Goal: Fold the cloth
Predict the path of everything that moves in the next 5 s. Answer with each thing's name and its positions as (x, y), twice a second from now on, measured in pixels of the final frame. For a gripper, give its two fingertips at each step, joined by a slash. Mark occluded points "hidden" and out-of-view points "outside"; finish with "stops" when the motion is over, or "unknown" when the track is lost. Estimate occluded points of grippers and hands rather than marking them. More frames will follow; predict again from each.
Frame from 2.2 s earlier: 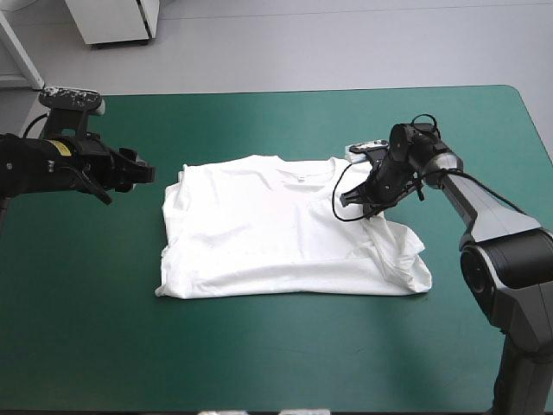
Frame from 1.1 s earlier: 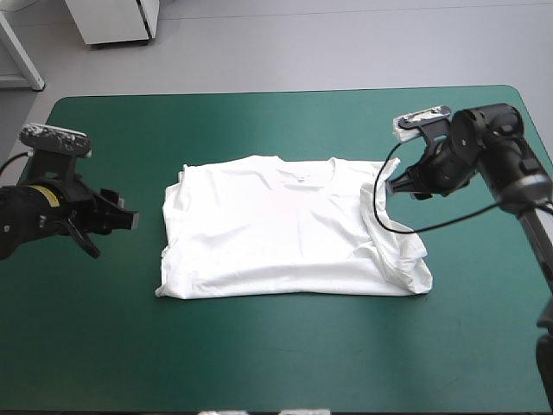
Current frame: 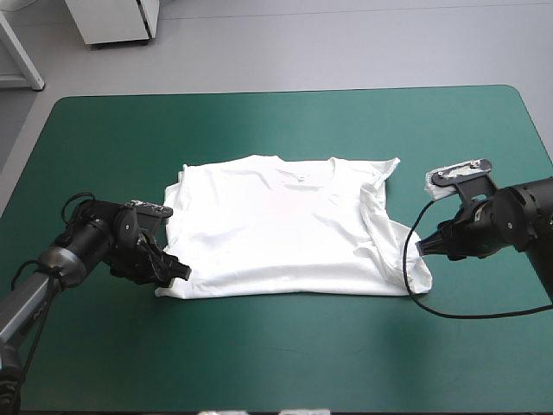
white T-shirt: (289, 228) (289, 228) (289, 228) (289, 228) (289, 228) (288, 220) (287, 213) (285, 206) (277, 205) (270, 205) (270, 205)
left gripper: (170, 276)/(162, 287) (173, 281)/(168, 288) (176, 285)/(174, 289) (176, 285)/(174, 289) (176, 284)/(174, 288) (172, 262)/(169, 266) (168, 240)/(165, 244) (165, 219)/(162, 223) (172, 207)/(170, 212) (182, 197)/(179, 202) (202, 194)/(200, 198)
right gripper: (440, 228)/(449, 258) (432, 233)/(442, 260) (423, 237)/(434, 262) (404, 250)/(413, 273) (397, 269)/(403, 284) (401, 246)/(406, 257) (406, 222)/(409, 230) (408, 200)/(411, 205) (392, 188)/(394, 192) (381, 177)/(384, 183) (406, 177)/(410, 191)

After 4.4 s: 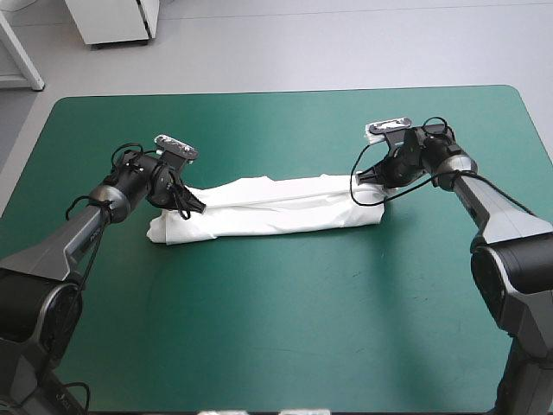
white T-shirt: (270, 205) (270, 205) (270, 205) (270, 205) (270, 205) (270, 205) (270, 205) (270, 205) (270, 204) (267, 200) (267, 188)
left gripper: (179, 198)/(176, 202) (199, 194)/(196, 199) (219, 191)/(217, 195) (239, 188)/(237, 193) (255, 203)/(252, 206) (264, 208)/(261, 211) (266, 207)/(263, 210) (266, 207)/(264, 210) (266, 207)/(264, 210) (266, 207)/(264, 210) (262, 204)/(259, 208)
right gripper: (378, 177)/(380, 182) (402, 177)/(406, 189) (427, 176)/(432, 197) (449, 175)/(455, 204) (428, 161)/(433, 188) (409, 152)/(413, 176) (386, 161)/(389, 183) (367, 173)/(370, 191) (361, 180)/(364, 188) (355, 172)/(358, 177) (351, 144)/(354, 149)

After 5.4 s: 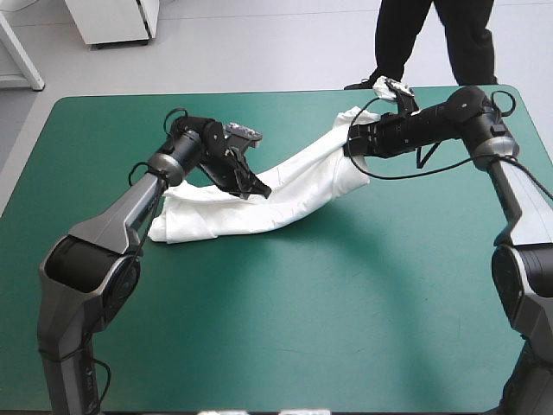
white T-shirt: (265, 185) (237, 190) (217, 197) (212, 205) (209, 210) (205, 216) (204, 218) (204, 218) (240, 213) (308, 204) (376, 195)
left gripper: (247, 195)/(245, 199) (208, 158)/(205, 162) (162, 129)/(160, 134) (123, 116)/(120, 126) (105, 110)/(99, 128) (86, 104)/(79, 129) (87, 104)/(79, 130) (97, 106)/(88, 130) (105, 108)/(96, 130) (112, 110)/(103, 130) (118, 111)/(109, 130)
right gripper: (347, 144)/(350, 149) (274, 158)/(276, 163) (220, 176)/(223, 181) (214, 180)/(217, 187) (235, 154)/(239, 168) (256, 128)/(262, 149) (261, 141)/(267, 162) (257, 171)/(265, 191) (292, 186)/(299, 203) (361, 187)/(366, 198) (430, 188)/(433, 194)

